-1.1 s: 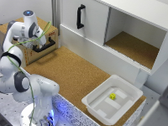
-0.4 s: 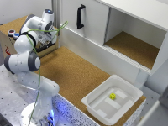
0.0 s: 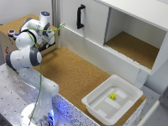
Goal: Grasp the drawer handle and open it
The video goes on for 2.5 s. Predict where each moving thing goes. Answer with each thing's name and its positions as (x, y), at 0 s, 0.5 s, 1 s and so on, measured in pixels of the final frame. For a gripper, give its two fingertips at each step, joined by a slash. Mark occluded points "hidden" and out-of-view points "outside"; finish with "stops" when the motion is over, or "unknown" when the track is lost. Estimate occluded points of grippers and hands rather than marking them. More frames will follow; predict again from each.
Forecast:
gripper: (48, 44)/(41, 39) (51, 46)/(45, 41) (53, 48)/(47, 43) (52, 47)/(48, 43) (50, 46)/(49, 45) (53, 47)/(52, 46)

